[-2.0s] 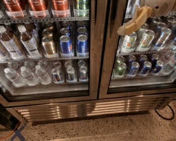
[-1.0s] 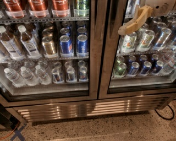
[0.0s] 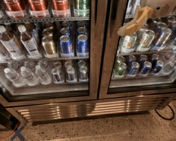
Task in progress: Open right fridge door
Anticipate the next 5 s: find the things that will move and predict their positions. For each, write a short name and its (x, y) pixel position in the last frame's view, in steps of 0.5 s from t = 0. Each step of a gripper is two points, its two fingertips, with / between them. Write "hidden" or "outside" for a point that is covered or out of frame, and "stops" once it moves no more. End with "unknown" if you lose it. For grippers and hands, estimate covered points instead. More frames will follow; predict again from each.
robot gripper: (119, 33)/(116, 0) (120, 33)/(116, 0) (120, 34)/(117, 0) (120, 33)/(117, 0) (120, 33)/(117, 0) (121, 33)/(119, 0) (122, 32)/(120, 0) (117, 22)/(116, 1) (115, 8)/(115, 6) (117, 4)/(117, 1) (118, 3)/(118, 0)

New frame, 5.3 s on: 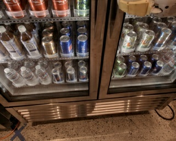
robot gripper: (119, 2)/(119, 0) (120, 1)/(120, 0) (121, 0)/(121, 0) (122, 0)/(122, 0) (122, 0)/(122, 0) (123, 0)/(123, 0) (123, 0)/(123, 0) (123, 0)/(123, 0) (122, 4)/(121, 3) (122, 13)/(121, 4) (126, 28)/(124, 0)

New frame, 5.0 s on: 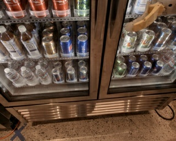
robot gripper: (126, 28)/(124, 0) (125, 27)/(123, 0) (125, 27)/(122, 0) (123, 25)/(121, 0) (119, 14)/(118, 1) (118, 2)/(117, 1) (119, 0)/(119, 0) (119, 0)/(119, 0) (120, 0)/(120, 0) stops

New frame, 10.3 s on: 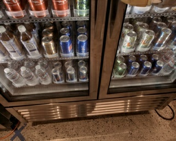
robot gripper: (121, 0)/(121, 0) (121, 0)/(121, 0) (121, 0)/(121, 0) (124, 15)/(123, 0) (125, 20)/(123, 0) (126, 22)/(124, 0) (124, 24)/(122, 0) (125, 24)/(122, 0) (123, 26)/(120, 0) (121, 32)/(117, 0) (119, 37)/(113, 1)

